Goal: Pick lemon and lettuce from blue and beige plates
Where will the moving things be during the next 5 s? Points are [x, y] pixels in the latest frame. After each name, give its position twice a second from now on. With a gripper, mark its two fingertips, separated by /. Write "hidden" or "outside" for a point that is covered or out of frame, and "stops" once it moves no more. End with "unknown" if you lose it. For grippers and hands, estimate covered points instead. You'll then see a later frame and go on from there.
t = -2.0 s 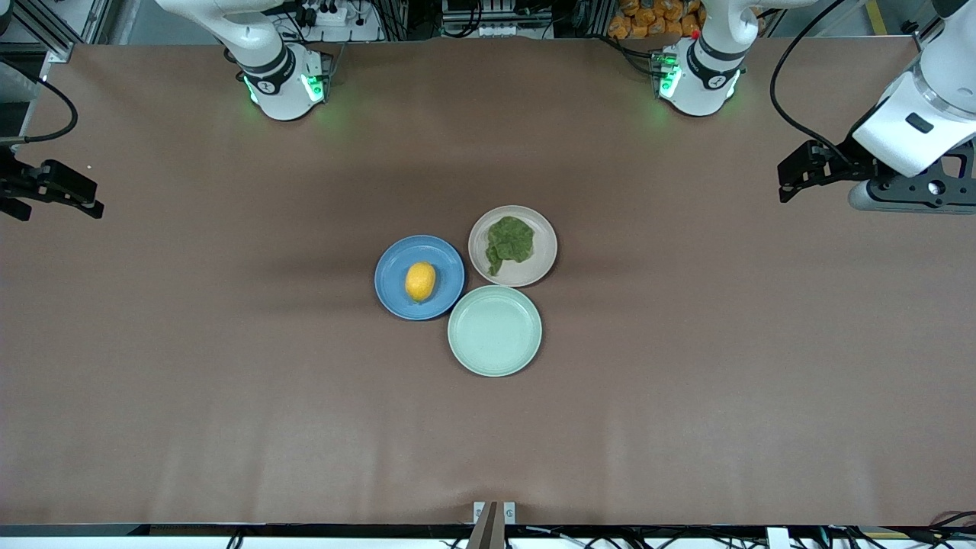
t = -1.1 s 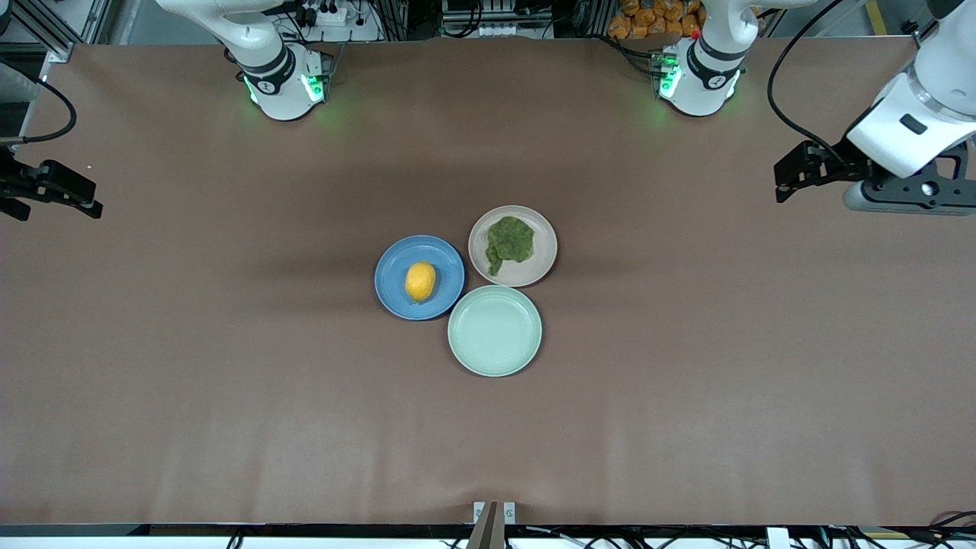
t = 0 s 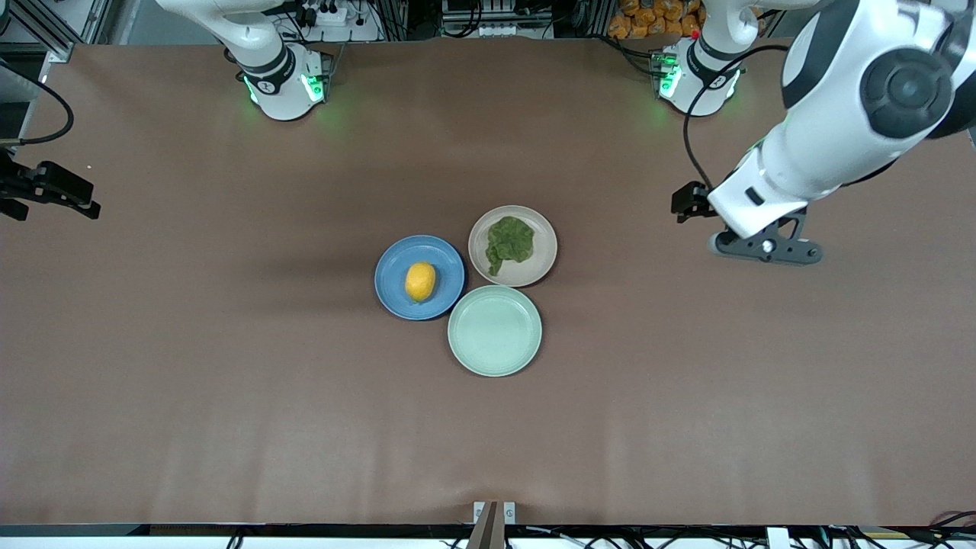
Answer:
robot's left gripper: [681, 218]/[738, 225] [622, 236]/[673, 243] [548, 234]/[594, 234] [519, 246]/[561, 243] [502, 242]/[541, 234] [493, 239]/[530, 230] [487, 241]/[524, 232] [485, 245]/[521, 236] [485, 248]/[522, 239] [489, 250]/[518, 243] [500, 250]/[503, 250]
robot's right gripper: [30, 215]/[96, 213] [30, 214]/[96, 213] [31, 214]/[97, 213] [32, 214]/[98, 213] [66, 213]/[131, 212] [139, 229]/[198, 228] [210, 259]/[264, 261] [266, 267]/[315, 271] [315, 272]/[361, 279] [343, 281]/[386, 290] [370, 285]/[411, 294]

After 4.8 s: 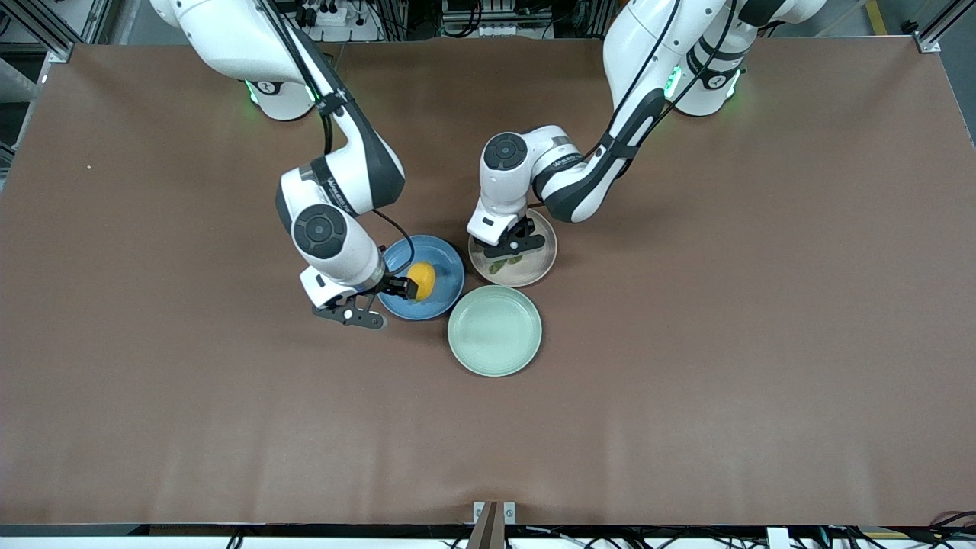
yellow lemon: [421, 282] [421, 282] [421, 282] [421, 282] [421, 282] [421, 282] [421, 282] [414, 285] [399, 293] [368, 301] [326, 307]
green lettuce leaf: [509, 242] [513, 249] [521, 257] [548, 270] [588, 283] [637, 296] [704, 311] [729, 317] [723, 332] [707, 339] [701, 334]
robot's left gripper: [496, 249]/[507, 247] [501, 253]/[502, 253] [521, 264]/[523, 264] [544, 276]/[545, 276] [581, 284]/[583, 284] [632, 296]/[634, 296] [699, 312]/[701, 312] [732, 319]/[734, 319] [728, 315]/[748, 316] [718, 303]/[766, 306] [710, 271]/[760, 273]
robot's right gripper: [362, 286]/[404, 294] [384, 285]/[423, 293] [392, 280]/[430, 288] [399, 280]/[436, 288] [402, 281]/[438, 290] [404, 282]/[437, 290] [410, 285]/[432, 290] [404, 285]/[427, 291] [391, 293]/[415, 299] [363, 304]/[389, 310] [320, 310]/[347, 314]

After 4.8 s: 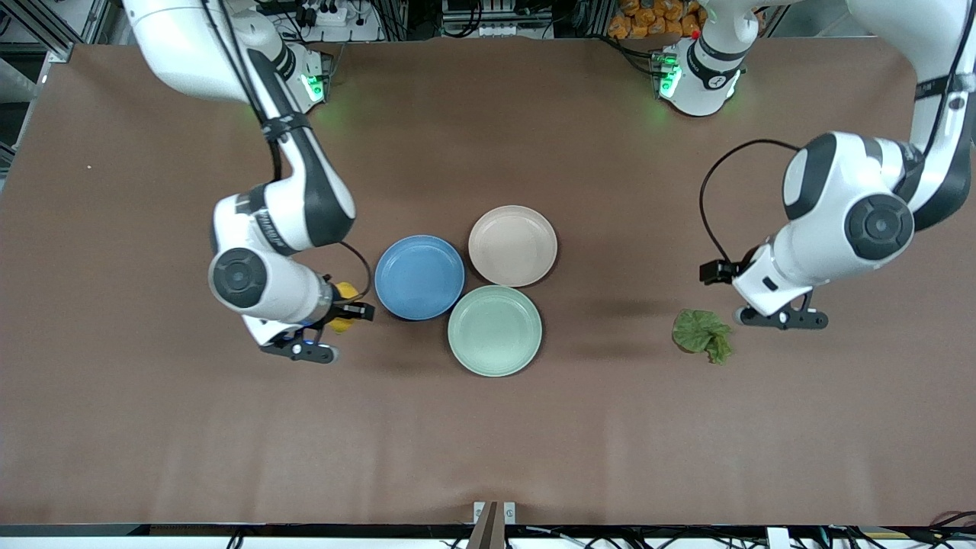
yellow lemon: [342, 307] [292, 310] [246, 306] [209, 296] [213, 283] [220, 280] [229, 289] [233, 292] stops
robot's left gripper: [708, 281]/[757, 284] [720, 252]/[771, 252] [738, 249]/[791, 249] [767, 248]/[826, 248] [794, 214]/[859, 216] [796, 186]/[861, 190] [802, 178]/[869, 182] stops
robot's right gripper: [334, 309]/[360, 313] [292, 313]/[319, 315] [235, 312]/[263, 312] [205, 301]/[232, 298] [209, 289]/[235, 286] [214, 287]/[238, 284] [224, 298]/[247, 295] [228, 298]/[251, 296] [233, 298]/[255, 297] [226, 299]/[260, 297] [219, 302]/[257, 299]

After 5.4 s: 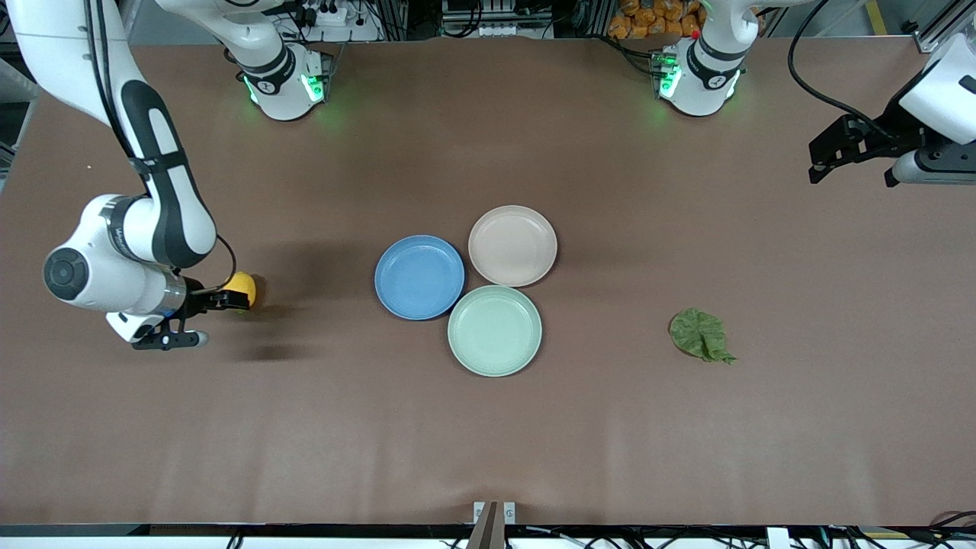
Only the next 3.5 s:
robot's right gripper: [205, 308]/[245, 305] [179, 302]/[222, 298] [156, 274]/[200, 273] [134, 239]/[181, 238] [88, 224]/[143, 221] [63, 209]/[122, 206] [52, 204]/[112, 201] [36, 200]/[100, 200]

